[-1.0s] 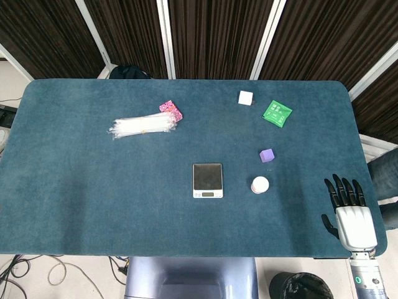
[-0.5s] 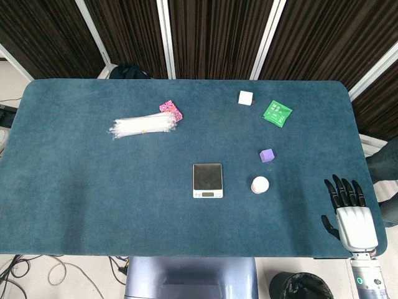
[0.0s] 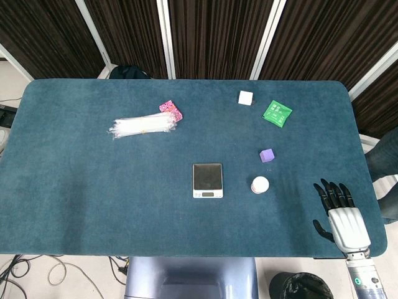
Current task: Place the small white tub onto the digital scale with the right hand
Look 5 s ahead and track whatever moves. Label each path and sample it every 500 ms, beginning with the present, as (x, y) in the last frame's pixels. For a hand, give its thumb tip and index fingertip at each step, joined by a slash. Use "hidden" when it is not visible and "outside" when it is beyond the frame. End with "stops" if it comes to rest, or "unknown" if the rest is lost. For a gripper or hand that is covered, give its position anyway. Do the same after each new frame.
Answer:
small white tub: (260, 185) (260, 185) (260, 185) (260, 185) (261, 186) (248, 180) (221, 180) (212, 179) stops
five-fingered robot hand: (315, 221)/(315, 184) (285, 205)/(275, 169) (259, 197)/(245, 165) (256, 195)/(242, 166) (257, 195)/(249, 175) (246, 189)/(238, 171) (219, 189)/(210, 172) (211, 190)/(197, 165) (223, 192)/(206, 158) (278, 198)/(271, 159) (322, 219)/(323, 180)

